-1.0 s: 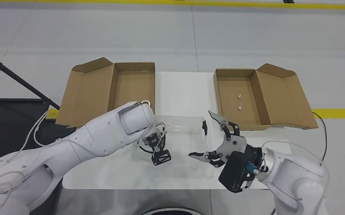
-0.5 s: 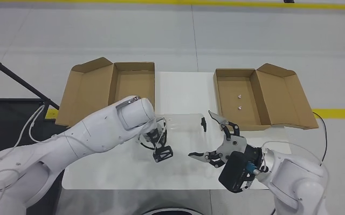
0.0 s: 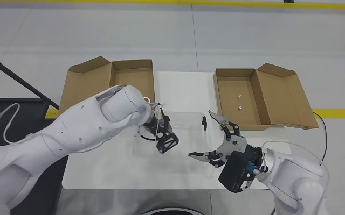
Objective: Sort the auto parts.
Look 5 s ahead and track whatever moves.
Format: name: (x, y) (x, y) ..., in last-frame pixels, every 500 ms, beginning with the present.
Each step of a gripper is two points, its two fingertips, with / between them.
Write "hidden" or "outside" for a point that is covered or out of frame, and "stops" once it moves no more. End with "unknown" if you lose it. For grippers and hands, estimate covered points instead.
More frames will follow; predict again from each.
metal rod: hidden hidden hidden (143, 90) (139, 88) (130, 87) (123, 87) (123, 90) (126, 93) (129, 95) (131, 96)
robot's left gripper: (169, 130)/(168, 131) (173, 126)/(172, 127) (166, 111)/(166, 112) (146, 86)/(146, 87) (141, 84)/(141, 86) (129, 82)/(130, 83) (123, 83)/(124, 83) (125, 87)/(126, 87) (127, 90)/(128, 90) (130, 91)/(133, 91) (125, 85)/(140, 87)

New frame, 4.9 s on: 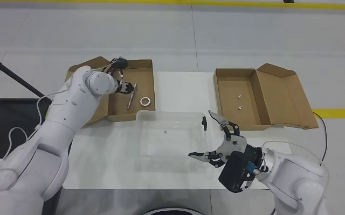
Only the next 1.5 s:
robot's left gripper: (125, 87)/(139, 89) (127, 73)/(144, 76) (121, 76)/(142, 83) (110, 89)/(137, 97)
robot's right gripper: (189, 156)/(212, 109) (189, 146)/(215, 103) (210, 123)/(245, 93) (217, 120)/(253, 94)

